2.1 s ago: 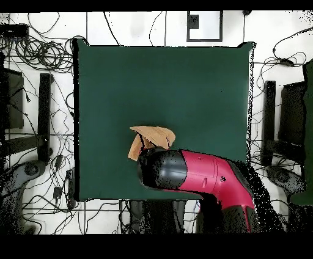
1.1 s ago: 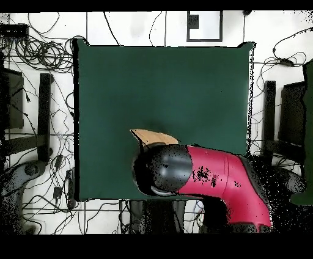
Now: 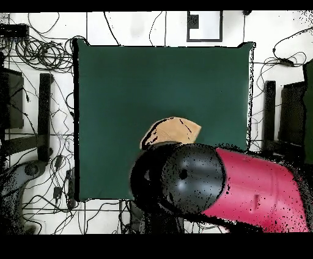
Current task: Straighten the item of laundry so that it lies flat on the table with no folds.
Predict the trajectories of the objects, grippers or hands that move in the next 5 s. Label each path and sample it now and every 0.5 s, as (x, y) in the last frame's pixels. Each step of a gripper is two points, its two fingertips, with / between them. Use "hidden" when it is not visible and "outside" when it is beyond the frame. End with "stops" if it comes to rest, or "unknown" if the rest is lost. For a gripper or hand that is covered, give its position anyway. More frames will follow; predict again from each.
tan towel: (170, 142) (137, 154) (156, 153) (142, 150) (167, 144) (186, 151) (188, 148) (203, 155) (190, 143) (197, 140) (193, 140)
red and black robot gripper: (155, 156)/(156, 154) (115, 167)/(117, 165) (132, 167)/(134, 165) (130, 163)/(132, 161) (154, 158)/(156, 156) (184, 161)/(186, 159) (201, 164)/(203, 163) (203, 164)/(205, 163) (200, 157)/(202, 155) (188, 145)/(190, 143) (177, 141)/(179, 139)

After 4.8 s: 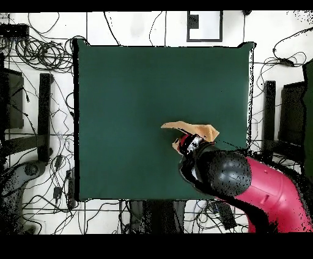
tan towel: (194, 139) (191, 141) (186, 141) (182, 138) (181, 136) (180, 135) (174, 136) (155, 138) (148, 138) (154, 136) (165, 139)
red and black robot gripper: (181, 141)/(183, 139) (169, 141)/(171, 139) (151, 138)/(153, 136) (141, 134)/(143, 132) (141, 132)/(143, 130) (142, 134)/(144, 132) (128, 139)/(130, 137) (107, 147)/(109, 145) (109, 147)/(111, 145) (138, 137)/(140, 135) (180, 143)/(182, 141)

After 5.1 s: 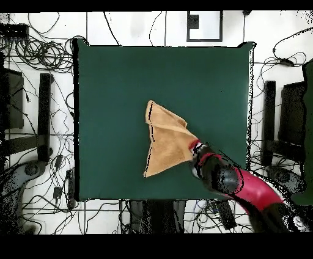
tan towel: (167, 140) (177, 145) (178, 144) (181, 143) (193, 143) (209, 140) (219, 139) (224, 138) (224, 136) (224, 134) (219, 133)
red and black robot gripper: (189, 145)/(191, 143) (205, 160)/(206, 158) (206, 155)/(206, 153) (211, 151)/(211, 149) (222, 149)/(222, 147) (238, 145)/(238, 142) (251, 144)/(251, 141) (257, 142)/(258, 139) (258, 140)/(259, 138) (255, 143)/(256, 140) (239, 143)/(239, 140)

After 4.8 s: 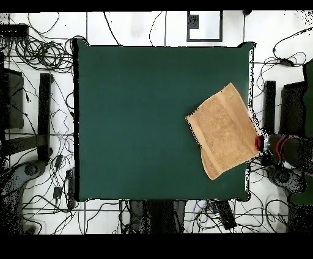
tan towel: (224, 133) (213, 132) (207, 132) (197, 133) (178, 134) (164, 135) (159, 134) (157, 133) (154, 130) (148, 127) (144, 125)
red and black robot gripper: (254, 144)/(255, 141) (216, 141)/(216, 138) (195, 141)/(196, 138) (173, 137)/(175, 135) (147, 136)/(148, 134) (132, 135)/(133, 133) (125, 130)/(127, 128) (119, 125)/(121, 123) (113, 122)/(114, 120) (102, 120)/(104, 118) (98, 117)/(100, 115)

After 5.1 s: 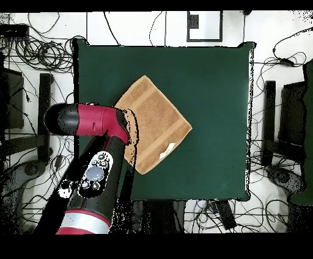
tan towel: (144, 125) (148, 125) (152, 125) (153, 125) (150, 125) (149, 125) (152, 125) (151, 125) (150, 126) (148, 125) (146, 125)
red and black robot gripper: (98, 117)/(99, 115) (112, 111)/(114, 109) (127, 109)/(128, 107) (131, 110)/(133, 108) (124, 111)/(125, 109) (121, 113)/(122, 111) (135, 113)/(137, 111) (137, 118)/(138, 116) (131, 121)/(132, 119) (120, 122)/(122, 120) (105, 122)/(106, 120)

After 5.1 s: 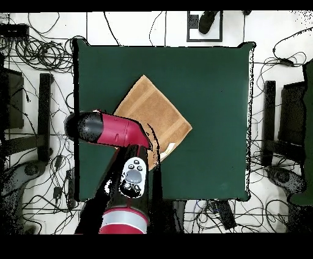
red and black robot gripper: (102, 122)/(103, 120) (106, 120)/(109, 117) (108, 122)/(113, 115) (110, 122)/(116, 115) (114, 122)/(120, 115) (127, 125)/(133, 118) (136, 129)/(142, 122) stops

